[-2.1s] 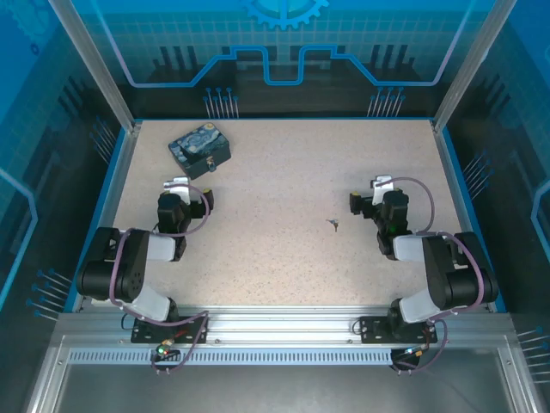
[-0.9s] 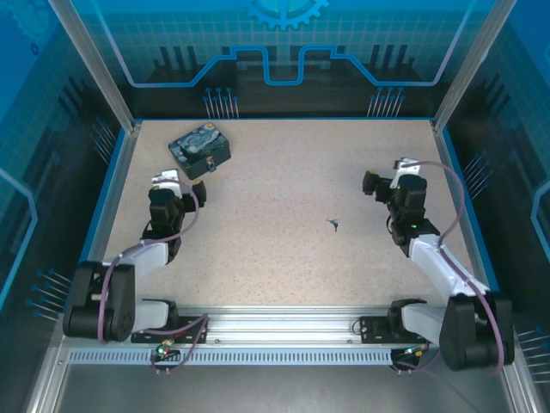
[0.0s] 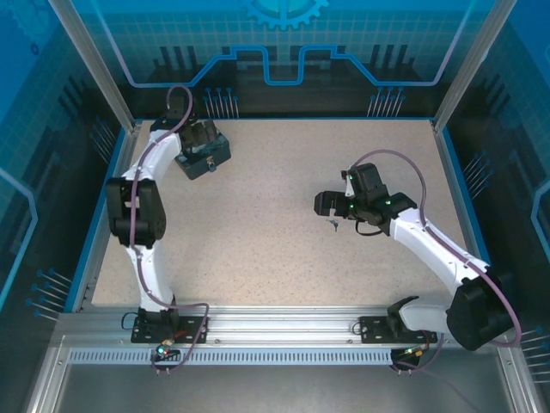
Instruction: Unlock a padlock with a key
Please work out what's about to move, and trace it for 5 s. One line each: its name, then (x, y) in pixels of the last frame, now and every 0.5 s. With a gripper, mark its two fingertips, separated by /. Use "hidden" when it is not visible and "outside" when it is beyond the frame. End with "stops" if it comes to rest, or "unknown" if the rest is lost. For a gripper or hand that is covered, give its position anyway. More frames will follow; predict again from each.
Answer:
Starry Night patterned box: (199, 151) (199, 151) (203, 152) (226, 166) (265, 187) (282, 197) stops
small padlock: (211, 167) (211, 167) (214, 168) (233, 184) (265, 208) (278, 219) stops
robot's left gripper: (179, 138)/(207, 132) (185, 129)/(211, 124) (188, 130)/(214, 126) (215, 142)/(242, 142) (266, 161)/(293, 160) (245, 163)/(273, 156) (238, 179)/(264, 171) (255, 189)/(278, 178) (247, 185)/(269, 172) (240, 185)/(263, 173) (246, 191)/(269, 180)
robot's right gripper: (322, 202)/(351, 206) (326, 201)/(355, 204) (332, 201)/(361, 204) (334, 198)/(364, 202) (332, 196)/(361, 202) (331, 209)/(360, 216) (311, 200)/(337, 210) (302, 184)/(325, 199) (293, 170)/(313, 187) (319, 171)/(338, 184) (329, 209)/(343, 214)

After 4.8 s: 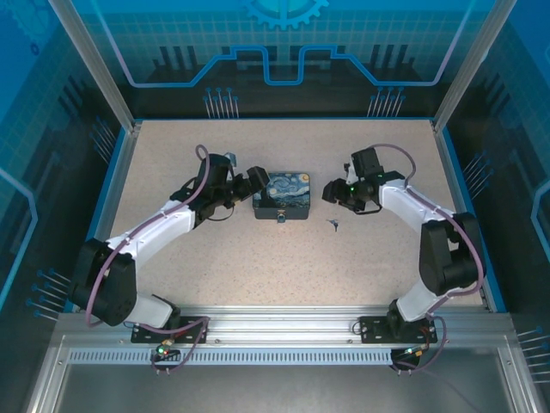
small key on a ring: (334, 224) (334, 225) (333, 226) (333, 227) (333, 227) (332, 228) (327, 223) (315, 219) (309, 217) stops
robot's left gripper: (242, 188)/(265, 176) (249, 193)/(272, 182) (250, 194)/(273, 184) (251, 194)/(274, 183) (252, 194)/(275, 183) (252, 194)/(275, 183) (252, 194)/(275, 184) (264, 190)/(283, 180) (294, 190)/(304, 184) (302, 197)/(309, 193) (305, 201)/(310, 198)
robot's right gripper: (328, 197)/(341, 202) (326, 217)/(340, 221) (325, 222)/(337, 225) (327, 223)/(338, 225) (329, 224)/(337, 225) (332, 225)/(334, 225) (329, 222)/(329, 222) (314, 210)/(314, 210) stops

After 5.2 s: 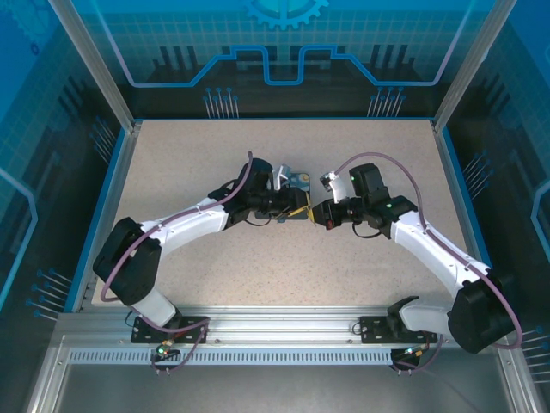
small key on a ring: (311, 215) (311, 213) (307, 206) (301, 186) (297, 172) (297, 168) (297, 164) stops
robot's left gripper: (306, 202)/(310, 200) (309, 201)/(309, 201) (304, 193)/(304, 193) (297, 168)/(297, 168) (290, 156)/(290, 156) (290, 153)/(290, 153) stops
robot's right gripper: (312, 213)/(312, 212) (313, 212)/(313, 212) (314, 203)/(335, 202) (329, 173)/(345, 185) (310, 158)/(316, 166) (313, 138)/(326, 153) (310, 155)/(317, 165) (304, 155)/(308, 161) (300, 156)/(302, 160) stops

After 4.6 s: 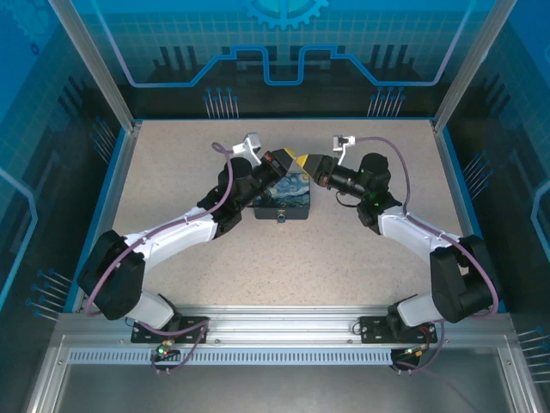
small key on a ring: (297, 161) (297, 162) (297, 164) (297, 163) (297, 163) (296, 165) (298, 166) (307, 176) (313, 190) (301, 194) (299, 197)
robot's left gripper: (289, 149)/(289, 149) (289, 152)/(289, 152) (290, 153)/(290, 153) (290, 152)/(290, 152) (289, 151)/(289, 151) (288, 154)/(288, 154) (287, 156)/(288, 155) (250, 164)/(273, 152) (242, 219)/(269, 218) (266, 221)/(287, 225) (275, 217)/(292, 222)
robot's right gripper: (300, 157)/(301, 159) (299, 158)/(301, 160) (299, 159)/(300, 161) (298, 160)/(299, 161) (299, 161)/(299, 161) (299, 162)/(300, 162) (299, 162)/(300, 162) (313, 170)/(314, 171) (318, 187)/(318, 188) (301, 191)/(301, 192) (302, 190)/(302, 191)

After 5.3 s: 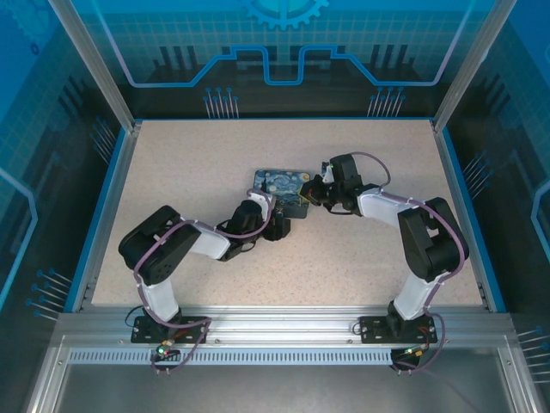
robot's left gripper: (272, 214)/(288, 219) (278, 211)/(295, 218) (283, 207)/(299, 211) (283, 209)/(297, 212) (286, 208)/(295, 210) stops

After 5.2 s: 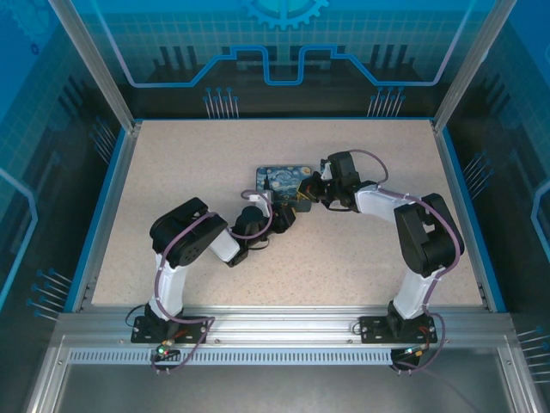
small padlock: (285, 208) (285, 208) (285, 208) (285, 208) (285, 208) (286, 208) (287, 209) (289, 209) (288, 206) (288, 198) (289, 194)
small key on a ring: (297, 194) (297, 194) (297, 194) (297, 194) (297, 194) (297, 194) (298, 193) (300, 192) (310, 197) (311, 206) (309, 213)
robot's left gripper: (288, 209)/(295, 208) (285, 209)/(293, 208) (286, 210)/(294, 209) (288, 209)/(296, 209) (288, 209)/(293, 209) (288, 209)/(291, 209) (289, 210)/(291, 210) (289, 211)/(290, 210) (289, 206)/(290, 205) (292, 195)/(292, 194) (292, 190)/(292, 189)
robot's right gripper: (300, 189)/(301, 189) (300, 189)/(301, 189) (300, 188)/(301, 189) (300, 188)/(300, 188) (300, 188)/(300, 188) (300, 188)/(300, 188) (301, 187)/(301, 188) (302, 187)/(302, 187) (315, 181)/(315, 181) (318, 215)/(318, 216) (313, 207)/(313, 207)

